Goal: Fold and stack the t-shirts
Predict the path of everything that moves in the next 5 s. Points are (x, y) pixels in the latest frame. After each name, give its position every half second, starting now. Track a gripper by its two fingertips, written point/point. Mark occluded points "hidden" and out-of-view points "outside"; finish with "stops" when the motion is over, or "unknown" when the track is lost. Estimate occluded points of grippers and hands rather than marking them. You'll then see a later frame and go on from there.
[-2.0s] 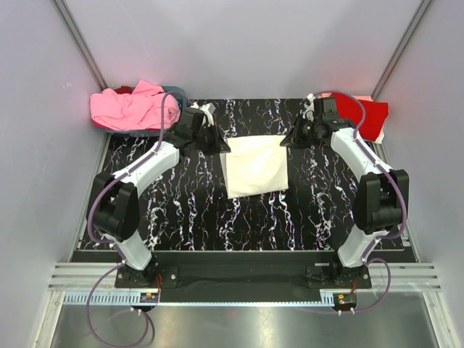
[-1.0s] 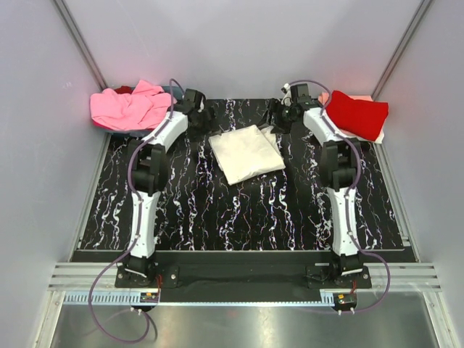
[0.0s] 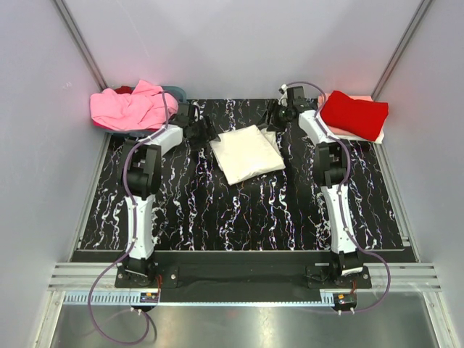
cream folded t-shirt: (247, 154) (247, 154) (247, 154) (247, 153) (249, 148) (254, 148) (265, 148) (279, 155) (284, 157) (285, 157) (281, 150)
robot's left gripper: (206, 146)/(220, 140) (208, 144)/(219, 139) (215, 141)/(215, 141) (215, 137)/(215, 137) (226, 122)/(226, 122) (234, 119)/(235, 119) (231, 121)/(241, 118) (226, 123)/(237, 119) (224, 127)/(235, 123) (221, 129)/(232, 124) (220, 130)/(230, 125)
robot's right gripper: (257, 126)/(267, 130) (253, 124)/(260, 128) (253, 127)/(254, 128) (255, 121)/(255, 122) (263, 118)/(263, 118) (279, 119)/(279, 119) (291, 126)/(291, 126) (314, 161)/(314, 161) (316, 164)/(332, 179) (305, 164)/(317, 181) (302, 160)/(302, 160)

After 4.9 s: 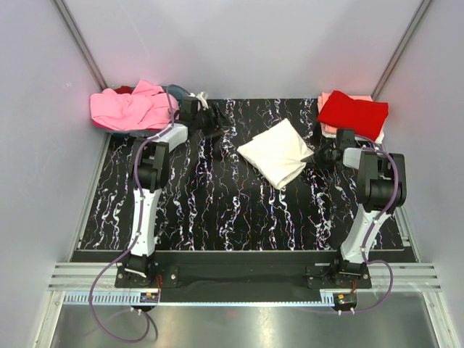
cream folded t-shirt: (278, 153) (300, 134) (319, 119) (332, 114) (346, 109) (351, 109) (354, 108) stops
robot's right gripper: (303, 162)/(303, 163) (309, 123)/(309, 123) (327, 99)/(327, 99) (355, 96)/(355, 96) (376, 91)/(376, 91) (376, 96)/(376, 96) (382, 94)/(382, 94) (383, 99)/(384, 99) (371, 105)/(384, 114) (387, 78)/(403, 91) (337, 95)/(342, 98)

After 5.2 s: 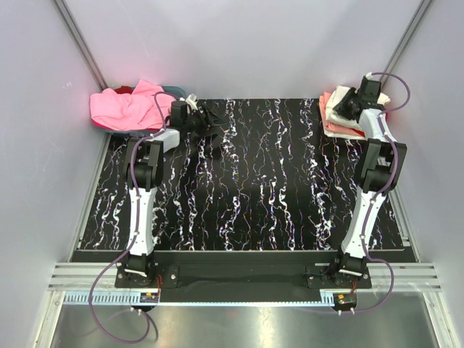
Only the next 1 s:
robot's left gripper: (216, 129)/(224, 122) (215, 131)/(224, 125) (198, 131)/(211, 125)
robot's right gripper: (334, 109)/(339, 112) (332, 105)/(343, 113) (277, 119)/(292, 122)

